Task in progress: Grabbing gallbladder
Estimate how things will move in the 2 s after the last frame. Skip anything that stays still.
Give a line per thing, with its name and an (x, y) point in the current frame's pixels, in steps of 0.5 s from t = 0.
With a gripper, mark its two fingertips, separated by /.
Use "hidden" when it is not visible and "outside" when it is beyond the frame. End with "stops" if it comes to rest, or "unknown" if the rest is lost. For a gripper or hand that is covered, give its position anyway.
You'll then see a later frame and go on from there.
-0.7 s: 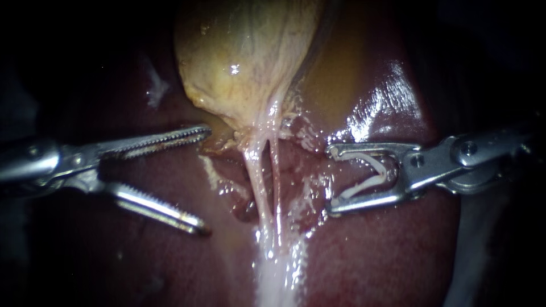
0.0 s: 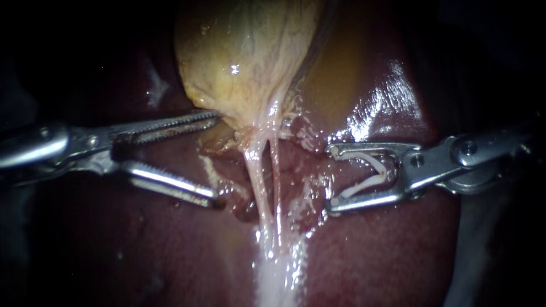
left gripper: (219, 116)/(223, 202) (249, 120)/(252, 175) (257, 127)/(259, 149) (247, 135)/(248, 143) (232, 127)/(233, 136)

